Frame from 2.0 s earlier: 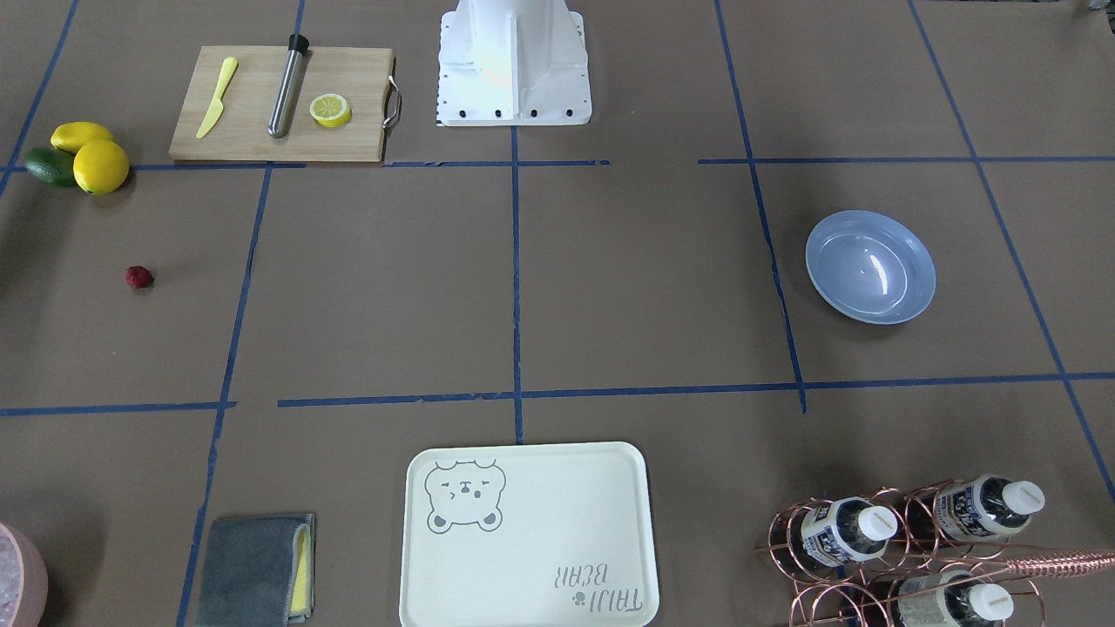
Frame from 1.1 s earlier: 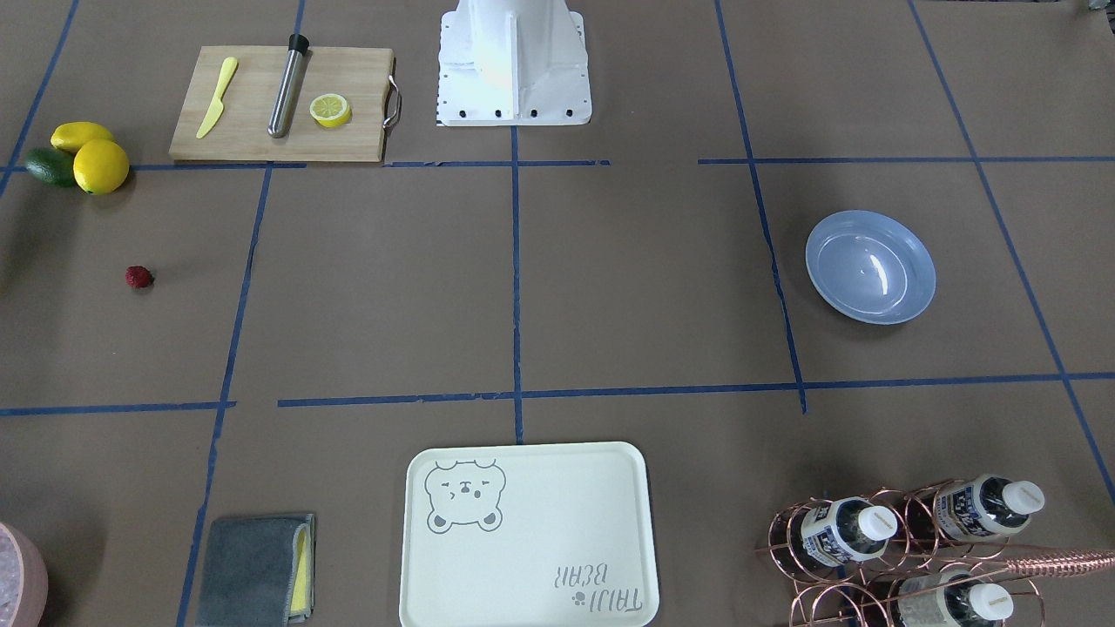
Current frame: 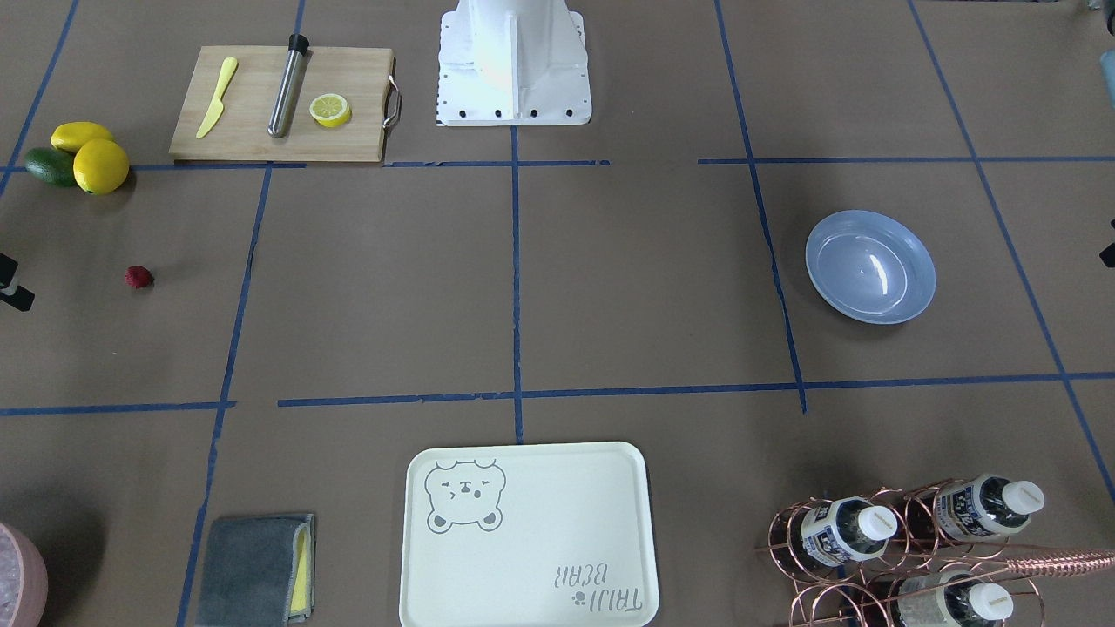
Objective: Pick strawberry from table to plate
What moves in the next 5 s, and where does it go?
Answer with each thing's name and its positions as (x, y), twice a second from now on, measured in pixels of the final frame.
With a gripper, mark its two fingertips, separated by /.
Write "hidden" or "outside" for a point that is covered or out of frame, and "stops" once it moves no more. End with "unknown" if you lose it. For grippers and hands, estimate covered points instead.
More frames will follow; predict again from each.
blue plate: (869, 266) (869, 266) (869, 266) (869, 266) (870, 267) (873, 268) (772, 275) (669, 282) (575, 285) (525, 271) (513, 266)
robot's left gripper: outside/(1093, 262) (1033, 267)/(980, 263) (961, 272)/(914, 269) (952, 273)/(910, 271) (939, 276)/(918, 275) (929, 275)/(925, 275) (906, 251)/(904, 251) (789, 281)/(787, 281) (634, 264)/(631, 265) (586, 252)/(584, 252) (585, 243)/(571, 245)
robot's right gripper: (44, 305)/outside (59, 304)/outside (54, 288)/outside (54, 283)/outside (54, 280)/outside (54, 278)/outside (52, 275)/outside (50, 271)/outside (49, 265)/outside (55, 262)/outside (61, 264)/outside

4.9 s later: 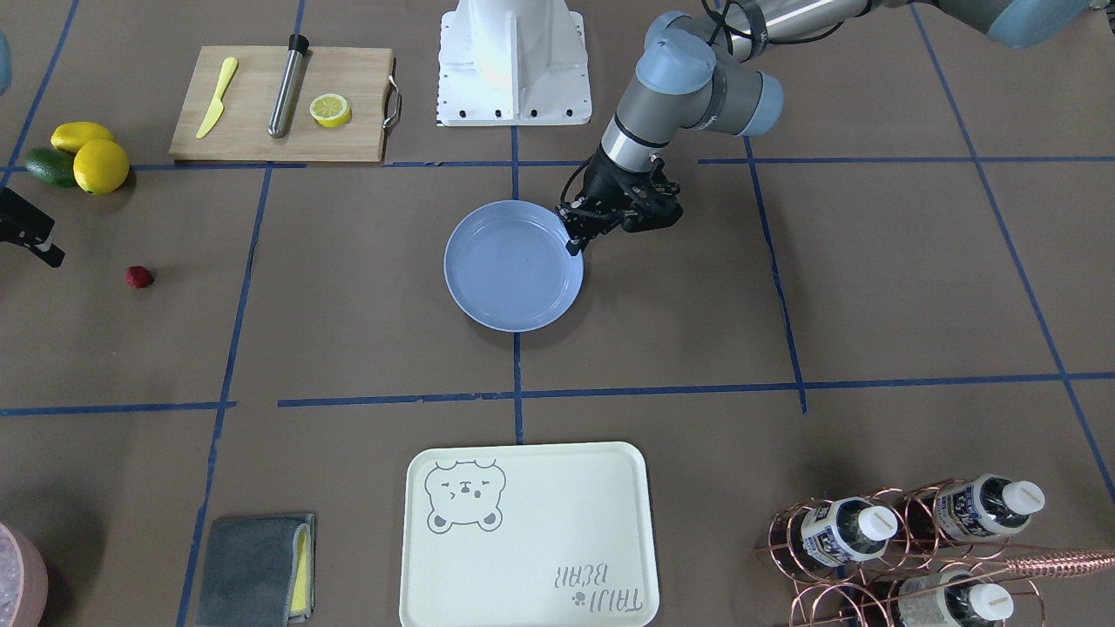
red strawberry: (139, 277) (139, 277) (139, 277) (139, 277) (141, 274) (146, 268) (151, 261) (189, 257) (304, 260) (419, 264) (509, 267)
robot's left gripper: (581, 246)/(575, 246) (627, 238)/(579, 241) (680, 248)/(623, 249) (727, 250)/(668, 250) (745, 251)/(685, 251) (748, 252)/(689, 253) (754, 254)/(694, 254) (840, 275)/(773, 274) (991, 286)/(913, 281) (1077, 295)/(991, 289) (1081, 297)/(995, 291)
robot's right gripper: (58, 263)/outside (86, 264)/(18, 270) (133, 263)/(67, 268) (162, 270)/(97, 274) (161, 276)/(104, 280) (156, 279)/(114, 282) (152, 275)/(130, 277) (205, 257)/(182, 260) (394, 247)/(370, 249) (504, 263)/(484, 265) (522, 273)/(502, 275)

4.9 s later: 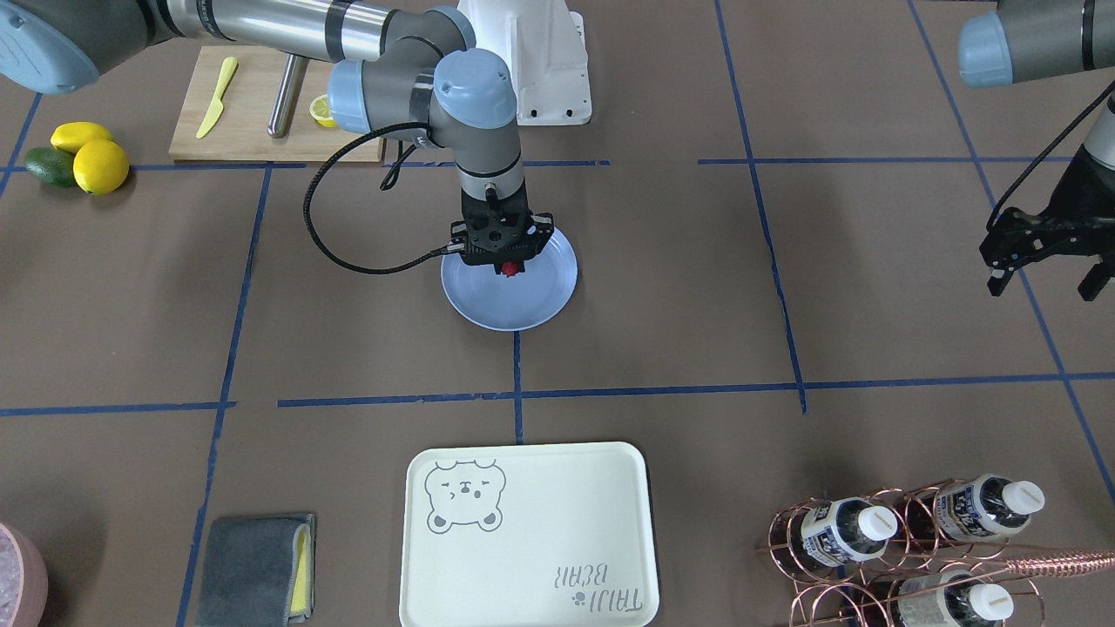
robot's left gripper: (1081, 296)/(995, 291) (1082, 298)/(996, 293) (1083, 299)/(997, 294) (1090, 301)/(1004, 295) outside/(1056, 282) outside outside outside stops
robot's right gripper: (521, 272)/(501, 274) (522, 277)/(502, 279) (529, 276)/(491, 278) (534, 264)/(473, 268) (429, 274)/(355, 279) (182, 302)/(93, 320) outside outside outside outside outside

